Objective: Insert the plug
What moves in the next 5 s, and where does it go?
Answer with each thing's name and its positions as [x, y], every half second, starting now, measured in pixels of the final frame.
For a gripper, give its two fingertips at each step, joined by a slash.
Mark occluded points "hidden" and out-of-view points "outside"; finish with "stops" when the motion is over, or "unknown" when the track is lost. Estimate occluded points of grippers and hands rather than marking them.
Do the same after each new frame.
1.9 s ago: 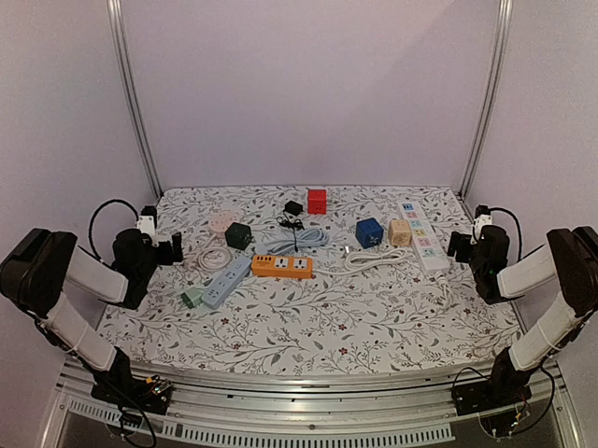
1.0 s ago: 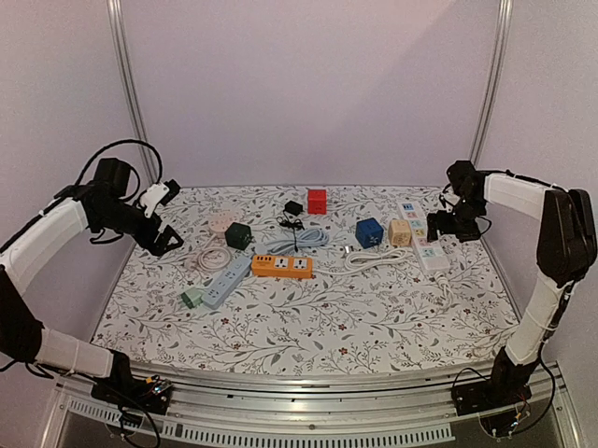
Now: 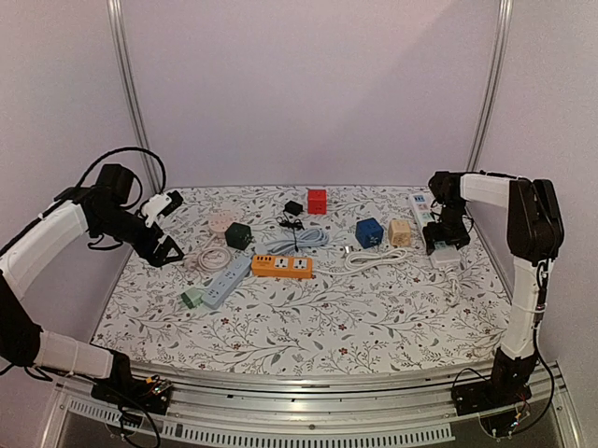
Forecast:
white power strip with colourful sockets: [434, 231] [408, 187] [310, 331] [307, 341] [312, 329] [314, 323] stops
beige cube plug adapter: [400, 232] [400, 232] [400, 232] [400, 232] [400, 232] [400, 232] hidden [399, 229] [396, 224] [394, 219] [336, 195]
robot's left gripper: [163, 236]/[183, 257] [163, 235]/[183, 256] [164, 237]/[184, 257] [163, 244]/[183, 264] [163, 244]/[183, 264] [163, 244]/[183, 264] [163, 243]/[183, 264] [163, 243]/[182, 264] [162, 243]/[182, 264] [161, 242]/[181, 262] [160, 169]/[177, 194]
robot's right gripper: [431, 251]/[454, 248] [389, 210]/[411, 193] [362, 342]/[355, 311] [354, 342]/[345, 314] [356, 338]/[351, 310] [358, 338]/[355, 305] [332, 279]/[341, 240] [394, 205]/[425, 201] [393, 234]/[418, 230] [394, 236]/[409, 233] [333, 194]/[347, 173]

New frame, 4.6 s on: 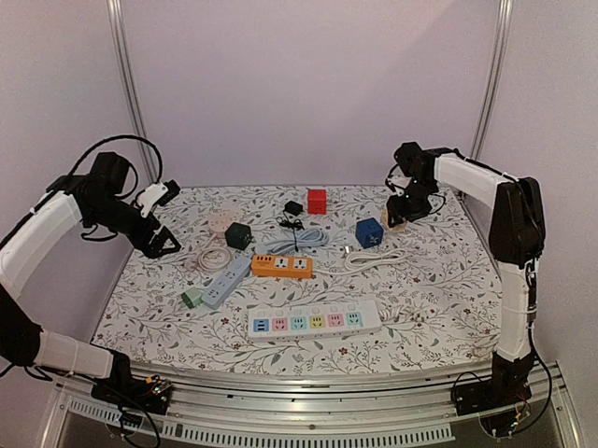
beige cube plug adapter: [393, 217] [315, 187] [249, 163] [246, 161] [246, 159] [244, 157] [235, 156] [231, 159] [233, 168] [251, 192] [276, 205]
robot's left gripper: [160, 228]/[180, 249] [171, 159]/[185, 185] [234, 175]/[247, 194] [239, 166]/[250, 175] [243, 163]/[257, 171] [249, 157]/[260, 159] [243, 166]/[249, 175] [234, 159]/[229, 176] [238, 166]/[232, 183] [225, 162]/[218, 198] [170, 166]/[164, 228]
robot's right gripper: [390, 224]/[406, 220] [312, 185]/[328, 162] [253, 179]/[272, 155] [248, 180]/[267, 157] [247, 179]/[267, 156] [249, 173]/[270, 150] [244, 196]/[273, 155] [247, 180]/[258, 154] [240, 178]/[242, 165] [259, 198]/[258, 187] [287, 210]/[290, 198]

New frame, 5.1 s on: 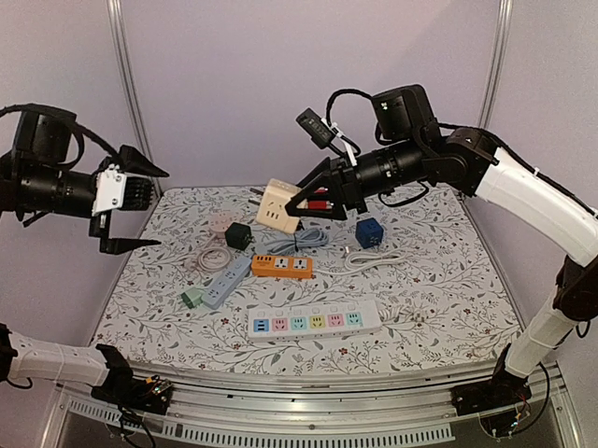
beige cube plug adapter: [279, 206] [272, 224] [265, 241] [266, 240] [271, 218] [293, 215] [323, 228] [359, 281] [364, 305] [358, 315] [357, 311]
robot's left gripper: [168, 177]/[160, 242] [255, 219]/[231, 281] [268, 219]/[254, 261] [266, 222]/[259, 258] [269, 198]/[268, 238] [268, 191]/[269, 232] [245, 194]/[245, 254] [189, 245]/[196, 283] [198, 262]/[212, 295] [198, 254]/[216, 286] [198, 255]/[216, 287]
robot's right gripper: [286, 212]/[290, 200] [268, 238]/[275, 223] [268, 244]/[273, 228] [256, 244]/[267, 221] [258, 204]/[266, 196] [260, 212]/[266, 204] [310, 218]/[330, 216] [346, 286]/[369, 278] [349, 308]/[372, 300] [343, 316]/[366, 310] [341, 311]/[364, 305]

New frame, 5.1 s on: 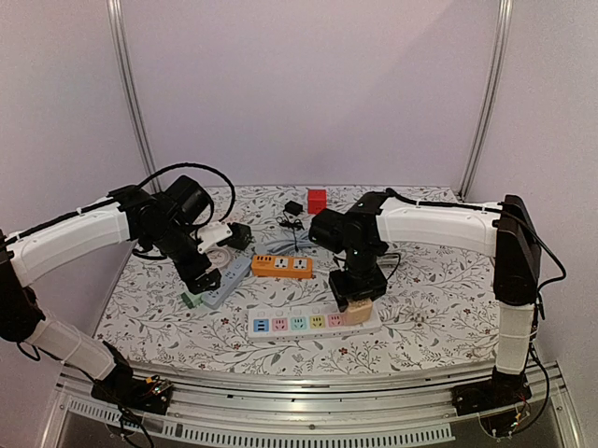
blue cube plug adapter: hidden hidden hidden hidden hidden hidden hidden hidden [368, 232] [365, 232] [297, 197]
robot's left gripper: [198, 255]/[216, 287] [198, 255]/[216, 287] [198, 254]/[216, 287] [197, 255]/[215, 287] [196, 255]/[214, 287] [195, 254]/[212, 287] [187, 246]/[206, 275] [185, 234]/[205, 261] [184, 236]/[205, 263] [184, 235]/[204, 263] [185, 169]/[201, 201]
robot's right gripper: [343, 309]/[365, 303] [342, 311]/[364, 305] [340, 312]/[363, 307] [336, 319]/[358, 313] [339, 319]/[361, 313] [354, 310]/[377, 303] [340, 288]/[377, 274] [365, 207]/[398, 201] [358, 236]/[380, 230] [359, 235]/[375, 230] [300, 173]/[311, 159]

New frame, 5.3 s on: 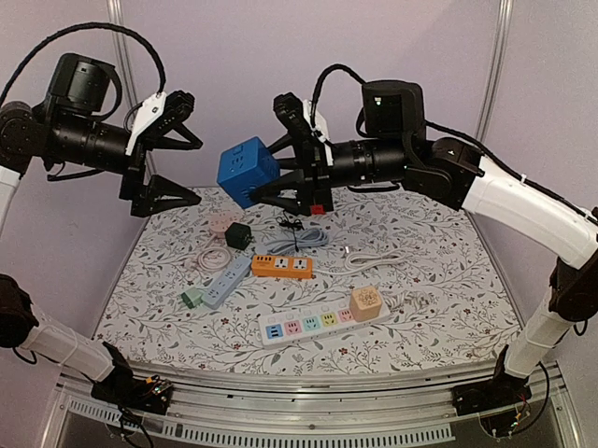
blue cube plug adapter: [249, 173] [228, 175] [228, 175] [228, 173] [228, 160] [229, 158] [229, 152] [232, 149] [234, 146] [238, 179] [258, 176]
robot's left gripper: [200, 146]/[199, 199] [219, 165]/[211, 218] [219, 165]/[215, 201] [216, 164]/[224, 193] [214, 158]/[230, 180] [214, 161]/[230, 182] [218, 153]/[234, 173] [220, 147]/[236, 167] [223, 145]/[239, 163] [216, 155]/[224, 202] [225, 170]/[213, 237]
robot's right gripper: [252, 192]/[255, 163] [230, 198]/[233, 166] [228, 199]/[231, 166] [242, 193]/[268, 151] [217, 181]/[256, 140] [212, 189]/[250, 145] [232, 199]/[270, 157] [222, 185]/[262, 149] [230, 169]/[256, 149] [230, 203]/[249, 176] [253, 214]/[259, 178]

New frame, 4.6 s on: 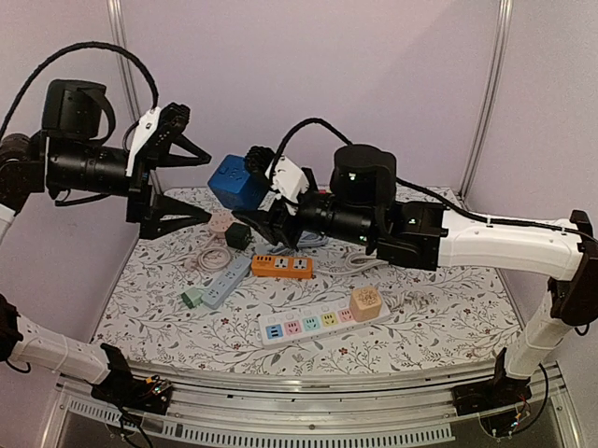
blue cube plug adapter: [238, 184] [256, 179] [249, 196] [249, 198] [251, 202] [253, 205] [253, 203] [251, 192] [254, 198] [256, 210] [295, 208]
robot's left gripper: [210, 160]/[210, 215] [234, 169]/[223, 235] [243, 175]/[238, 208] [244, 182]/[243, 217] [248, 192]/[248, 227] [243, 183]/[241, 240] [239, 178]/[236, 238] [244, 188]/[242, 225] [244, 192]/[244, 227] [247, 204]/[246, 240] [214, 187]/[227, 238]
robot's right gripper: [236, 210]/[253, 181] [252, 220]/[257, 183] [248, 232]/[251, 195] [263, 211]/[274, 155] [260, 246]/[263, 202] [255, 238]/[257, 205] [255, 224]/[254, 189] [253, 220]/[253, 185] [259, 225]/[268, 171] [254, 231]/[255, 202] [277, 210]/[297, 192]

